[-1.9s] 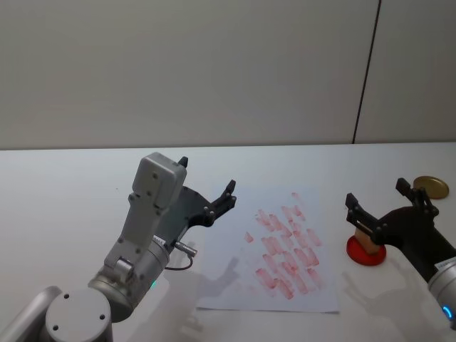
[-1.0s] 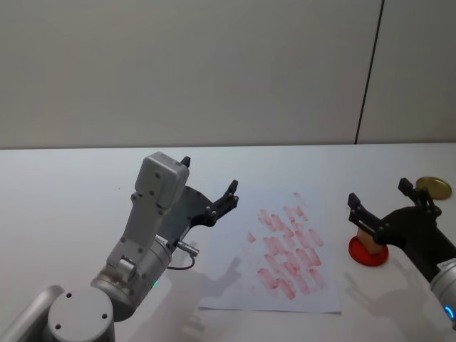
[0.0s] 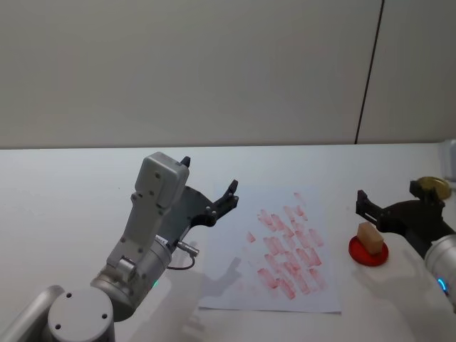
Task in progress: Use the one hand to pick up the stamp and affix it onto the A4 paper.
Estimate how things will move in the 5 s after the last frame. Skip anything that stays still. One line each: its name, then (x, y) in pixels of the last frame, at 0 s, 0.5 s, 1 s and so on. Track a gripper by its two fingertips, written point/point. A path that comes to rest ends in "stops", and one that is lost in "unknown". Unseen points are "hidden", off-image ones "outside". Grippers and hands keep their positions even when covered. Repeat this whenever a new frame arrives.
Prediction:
tan block stamp: (368, 238) (368, 238) (368, 238) (367, 238) (367, 238) (366, 234) (364, 228) (350, 199) (321, 176) (291, 189) (278, 206)
robot's right gripper: (358, 196)/(406, 186) (355, 207)/(401, 196) (343, 222)/(383, 211) (350, 229)/(372, 223) (358, 231)/(367, 228) (358, 234)/(367, 232) (356, 231)/(366, 229) (347, 190)/(356, 187) (309, 163)/(318, 159) (278, 183)/(287, 179) (267, 201)/(275, 196)

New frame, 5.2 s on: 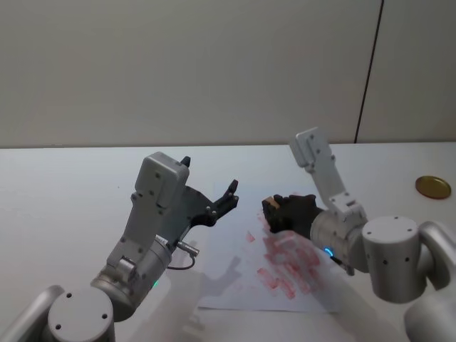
tan block stamp: (274, 211) (266, 222) (264, 225) (265, 224) (267, 220) (275, 212) (305, 187) (336, 162) (362, 188) (366, 214) (366, 229)
robot's right gripper: (263, 207)/(271, 202) (257, 217)/(265, 213) (256, 223)/(264, 218) (258, 229)/(266, 224) (259, 232)/(266, 228) (260, 213)/(267, 209) (268, 155)/(277, 151) (319, 143)/(329, 139) (351, 184)/(361, 181) (357, 212)/(366, 209) (357, 227)/(366, 224)

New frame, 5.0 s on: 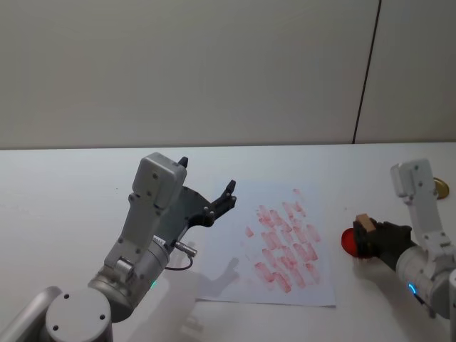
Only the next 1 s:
robot's right gripper: (357, 227)/(366, 224) (348, 228)/(374, 221) (339, 206)/(382, 192)

